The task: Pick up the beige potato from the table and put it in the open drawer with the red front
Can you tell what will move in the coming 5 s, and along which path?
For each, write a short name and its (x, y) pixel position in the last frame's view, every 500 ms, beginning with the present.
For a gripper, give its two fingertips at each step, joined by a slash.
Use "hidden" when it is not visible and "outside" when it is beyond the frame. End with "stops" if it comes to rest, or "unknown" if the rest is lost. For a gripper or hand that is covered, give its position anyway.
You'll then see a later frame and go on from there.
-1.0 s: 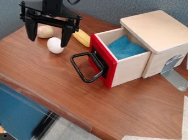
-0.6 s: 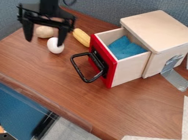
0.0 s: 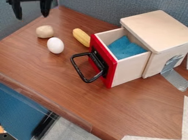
beige potato: (45, 32) (45, 32) (45, 32) (45, 32) (45, 32) (45, 32) (45, 32) (45, 33) (44, 33) (47, 27) (75, 16)
black robot gripper: (20, 20)/(45, 17) (23, 17)/(43, 12) (24, 21)/(40, 15) (26, 25)/(37, 17) (31, 25)/(38, 17) (38, 25)/(44, 17) (36, 30)/(42, 22) (40, 36)/(45, 27) (40, 37)/(45, 29) (42, 30)/(49, 22) (68, 19)/(78, 12)

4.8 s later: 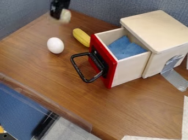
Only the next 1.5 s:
beige potato: (61, 16) (96, 16) (112, 31) (114, 47)
black robot gripper: (55, 19)/(63, 12) (87, 18)/(99, 11) (103, 34)/(117, 27) (106, 45)/(123, 39)

